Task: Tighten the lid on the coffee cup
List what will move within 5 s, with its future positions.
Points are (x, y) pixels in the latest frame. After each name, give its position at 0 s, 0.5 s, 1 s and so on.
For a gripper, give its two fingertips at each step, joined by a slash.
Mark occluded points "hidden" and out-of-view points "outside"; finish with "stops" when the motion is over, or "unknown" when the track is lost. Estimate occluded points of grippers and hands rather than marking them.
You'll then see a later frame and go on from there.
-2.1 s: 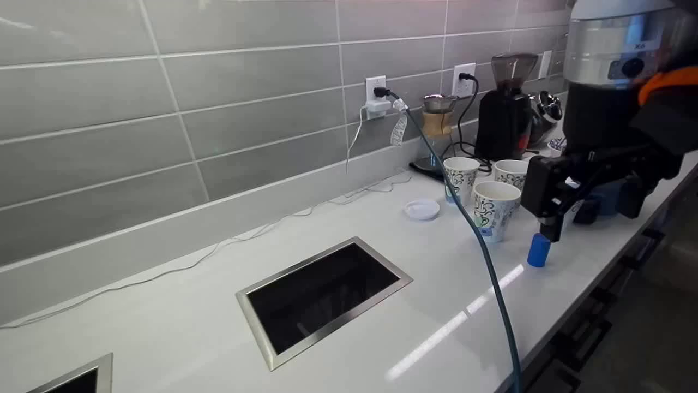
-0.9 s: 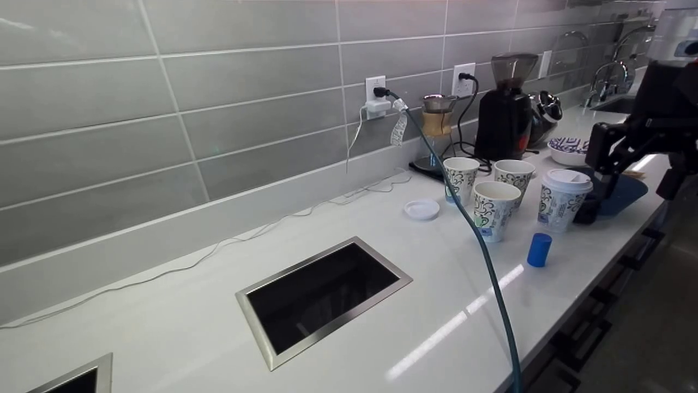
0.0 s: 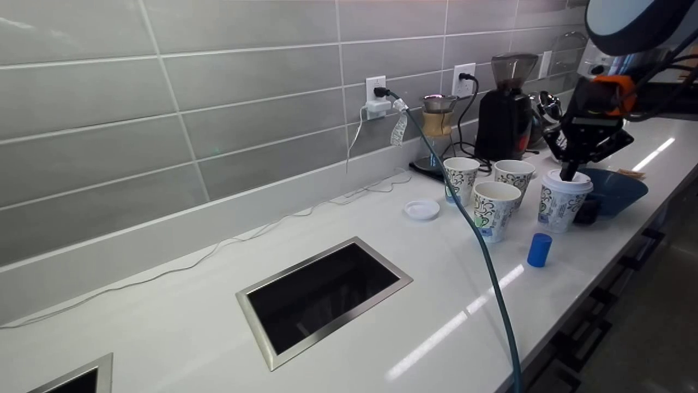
gripper: (565, 179)/(564, 179) (562, 186)/(562, 186) (563, 188)/(563, 188) (564, 190)/(563, 190) (563, 190)/(563, 190) (563, 189)/(563, 189) (578, 186)/(578, 186) (582, 187)/(581, 187) (589, 187)/(588, 187) stops

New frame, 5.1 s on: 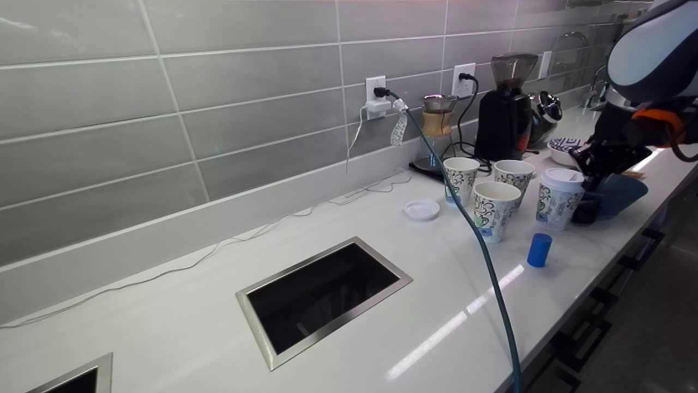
gripper: (587, 189)/(587, 189) (607, 183)/(606, 183) (618, 179)/(618, 179) (603, 176)/(603, 176) (590, 175)/(589, 175) (583, 176)/(582, 176) (582, 178)/(581, 178) (580, 177)/(580, 177) (592, 172)/(592, 172) (591, 155)/(591, 155) (576, 157)/(575, 157)

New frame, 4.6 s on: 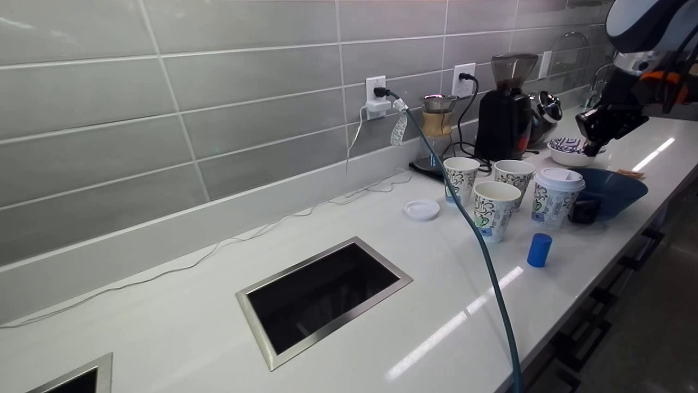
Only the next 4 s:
gripper: (589, 155)/(588, 155) (571, 157)/(571, 157) (553, 162)/(553, 162) (549, 168)/(549, 168) (547, 170)/(546, 170) (545, 169)/(545, 169) (553, 159)/(553, 159) (563, 146)/(549, 145) (605, 119)/(562, 121)

